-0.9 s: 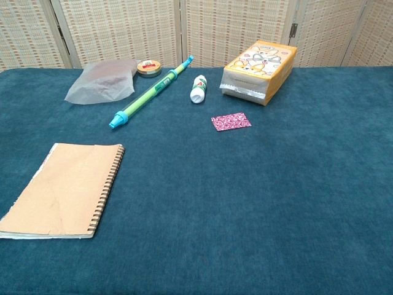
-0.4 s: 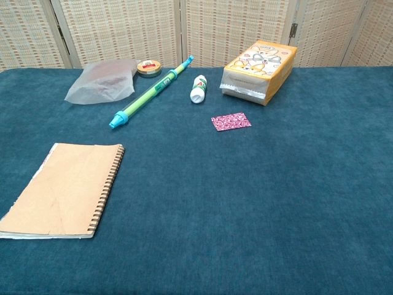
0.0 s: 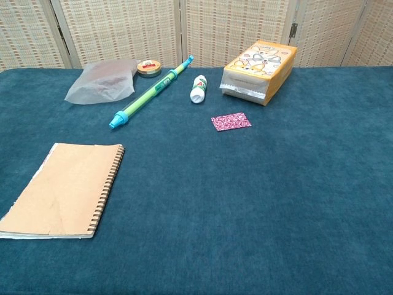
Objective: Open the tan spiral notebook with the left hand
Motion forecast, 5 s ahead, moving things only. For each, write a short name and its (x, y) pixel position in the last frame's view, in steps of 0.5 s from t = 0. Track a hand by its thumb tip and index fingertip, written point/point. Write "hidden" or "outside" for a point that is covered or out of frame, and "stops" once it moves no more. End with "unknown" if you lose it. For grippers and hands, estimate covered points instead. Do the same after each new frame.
tan spiral notebook: (65, 192) (65, 192) (65, 192) (65, 192) (71, 191) (88, 186) (100, 181) (107, 179) (97, 185) (57, 188) (60, 195)
left robot hand: outside (10, 191)/(53, 140) (10, 190)/(54, 142) (15, 192)/(59, 148) (30, 195)/(70, 153) (45, 188)/(78, 153) (58, 176)/(86, 152) (70, 161)/(101, 147) (70, 148)/(87, 158) (48, 132)/(59, 156) (104, 159)/(113, 178)

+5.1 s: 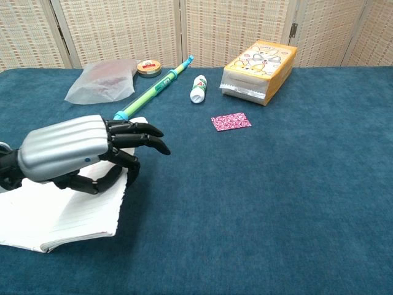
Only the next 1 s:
tan spiral notebook: (63, 196) (80, 205) (80, 205)
left robot hand: (120, 167)/(128, 184) (147, 158)/(151, 115) (33, 122)/(25, 92)

